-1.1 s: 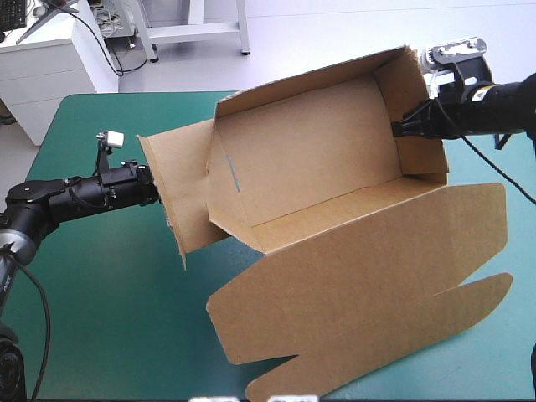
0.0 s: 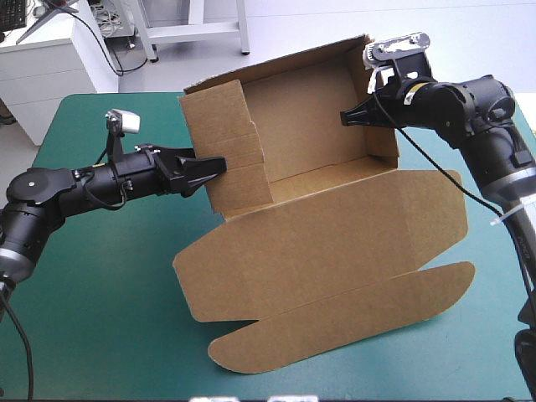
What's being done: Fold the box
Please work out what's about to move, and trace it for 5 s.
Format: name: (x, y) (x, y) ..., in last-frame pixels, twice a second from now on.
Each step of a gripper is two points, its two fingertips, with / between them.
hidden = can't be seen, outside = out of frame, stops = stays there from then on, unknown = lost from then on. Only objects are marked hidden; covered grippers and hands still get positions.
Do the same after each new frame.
brown cardboard box: (321, 211) (312, 204) (305, 200) (301, 216) (296, 256) (297, 273) (295, 278) stops
left gripper: (225, 164)/(218, 157) (222, 155)/(214, 152) (220, 147)/(211, 147) (216, 156)/(208, 156) (215, 182)/(208, 182) (222, 202)/(210, 201) (231, 210)/(203, 206) (219, 192)/(192, 186) (181, 183)/(164, 171) (171, 280)/(157, 266) (170, 314)/(156, 299)
right gripper: (365, 113)/(373, 111) (363, 112)/(371, 111) (362, 112)/(369, 111) (358, 127)/(366, 126) (353, 165)/(360, 164) (347, 187)/(362, 184) (330, 198)/(365, 192) (334, 185)/(365, 184) (346, 159)/(364, 169) (340, 179)/(365, 179) (343, 192)/(361, 187)

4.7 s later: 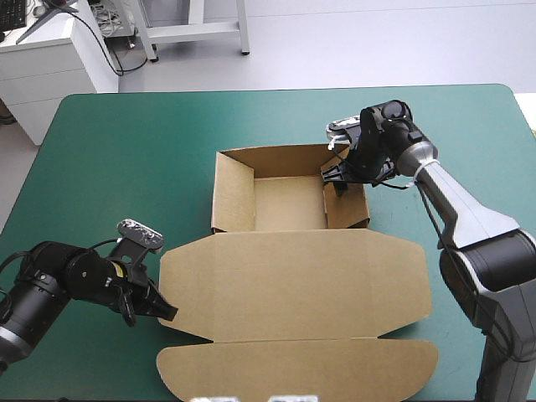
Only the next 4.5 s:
brown cardboard box: (295, 279) (301, 277) (363, 231) (434, 214) (448, 223) (449, 222) stops
left gripper: (169, 314)/(156, 299) (170, 313)/(157, 298) (170, 312)/(157, 297) (170, 312)/(157, 297) (170, 312)/(157, 297) (172, 312)/(158, 294) (173, 311)/(159, 291) (169, 313)/(157, 287) (153, 335)/(147, 296) (141, 358)/(137, 310)
right gripper: (338, 196)/(368, 188) (347, 189)/(355, 186) (409, 138)/(416, 137) (507, 135)/(516, 135) (518, 154)/(534, 157) (508, 139)/(527, 141) (498, 123)/(520, 126) (480, 139)/(501, 144) (457, 216)/(473, 229) (450, 266)/(463, 289)

